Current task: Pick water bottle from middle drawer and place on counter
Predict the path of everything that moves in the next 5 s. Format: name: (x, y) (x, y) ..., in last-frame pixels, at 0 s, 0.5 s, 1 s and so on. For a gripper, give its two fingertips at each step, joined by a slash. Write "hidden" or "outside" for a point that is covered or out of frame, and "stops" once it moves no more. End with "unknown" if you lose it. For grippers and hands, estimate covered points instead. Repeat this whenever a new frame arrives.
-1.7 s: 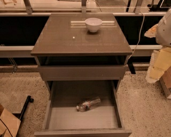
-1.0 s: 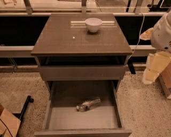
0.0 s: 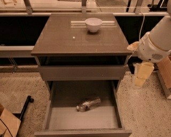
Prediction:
robot gripper with yellow fingers: (128, 48)/(136, 87) (126, 53)/(136, 91) (123, 58)/(134, 93) (121, 62)/(130, 95) (118, 64)/(125, 97) (118, 66)/(124, 99) (112, 73)/(116, 104) (107, 77)/(109, 107) (105, 79)/(107, 108) (102, 85)/(103, 112) (100, 88)/(100, 113)

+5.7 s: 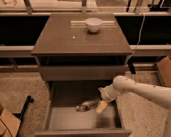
clear plastic water bottle: (89, 104) (89, 104) (89, 105) (89, 106) (91, 106) (95, 105) (100, 104) (109, 87) (112, 81) (111, 75) (109, 59)
robot gripper with yellow fingers: (98, 89)/(98, 112) (93, 90)/(92, 112) (89, 93)/(88, 113) (88, 99)/(87, 112) (90, 101)/(89, 110) (93, 100)/(92, 109) (101, 95)/(99, 108) (108, 79)/(107, 92) (110, 74)/(110, 86) (109, 68)/(109, 81) (108, 52)/(107, 65)

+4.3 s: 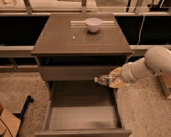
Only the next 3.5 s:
clear plastic water bottle: (112, 81) (110, 64) (105, 43) (101, 27) (99, 29) (97, 30) (96, 31) (94, 32)
robot gripper with yellow fingers: (110, 74)/(110, 86) (108, 58)/(108, 70) (104, 36)/(104, 49) (100, 19)/(100, 34) (98, 21)/(97, 35) (96, 22)/(95, 36) (94, 24)/(93, 37) (93, 25)/(91, 37)

